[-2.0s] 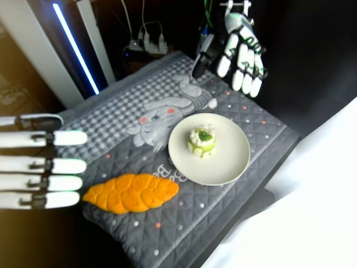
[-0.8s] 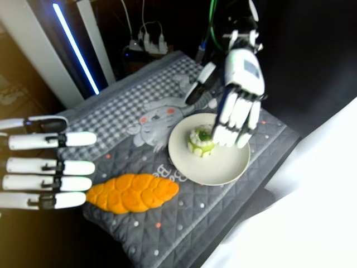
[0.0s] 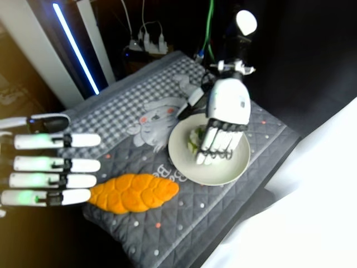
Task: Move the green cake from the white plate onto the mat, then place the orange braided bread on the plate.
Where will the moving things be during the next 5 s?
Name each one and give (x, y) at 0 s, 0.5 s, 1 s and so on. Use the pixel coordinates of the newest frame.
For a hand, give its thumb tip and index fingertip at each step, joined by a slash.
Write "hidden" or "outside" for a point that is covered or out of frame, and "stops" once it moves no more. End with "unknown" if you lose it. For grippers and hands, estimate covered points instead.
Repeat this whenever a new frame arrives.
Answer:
green cake: (201, 141) (202, 137) (204, 132) hidden hidden hidden hidden hidden hidden (144, 105) (144, 105)
left robot hand: (68, 122)/(99, 140) (69, 123)/(101, 139) (71, 123)/(104, 138) (74, 125)/(106, 138) (75, 125)/(108, 139) (76, 126)/(108, 140) (76, 125)/(109, 139) (77, 125)/(109, 138) (75, 129)/(108, 150) (71, 139)/(106, 172) (110, 127)/(168, 148)
right robot hand: (179, 118)/(199, 162) (185, 122)/(201, 154) (186, 115)/(194, 133) (174, 96)/(173, 108) (156, 88)/(151, 97) (144, 93)/(138, 101) (143, 94)/(136, 108) (139, 91)/(129, 112) (143, 85)/(137, 109) (156, 77)/(159, 103) (182, 61)/(212, 75)

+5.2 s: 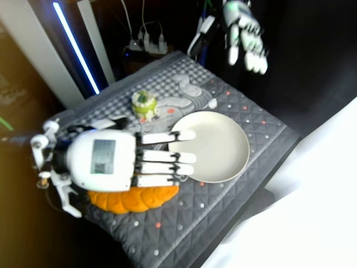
orange braided bread: (131, 193) (131, 193) (131, 193) (131, 193) (132, 193) (131, 192) (132, 182) (145, 160) (158, 138) (175, 132) (196, 152)
left robot hand: (128, 121)/(195, 135) (121, 137)/(183, 164) (125, 139)/(184, 168) (119, 160)/(168, 198) (121, 163)/(169, 198) (125, 170)/(168, 195) (134, 168)/(168, 183) (150, 145)/(180, 156) (166, 122)/(191, 130) (185, 117)/(208, 124) (208, 139)/(233, 146)
right robot hand: (191, 55)/(232, 64) (195, 53)/(240, 45) (198, 45)/(247, 34) (197, 42)/(247, 28) (196, 44)/(244, 30) (194, 44)/(243, 30) (193, 44)/(242, 31) (193, 45)/(242, 33) (193, 47)/(242, 35) (187, 48)/(234, 40) (172, 51)/(212, 49)

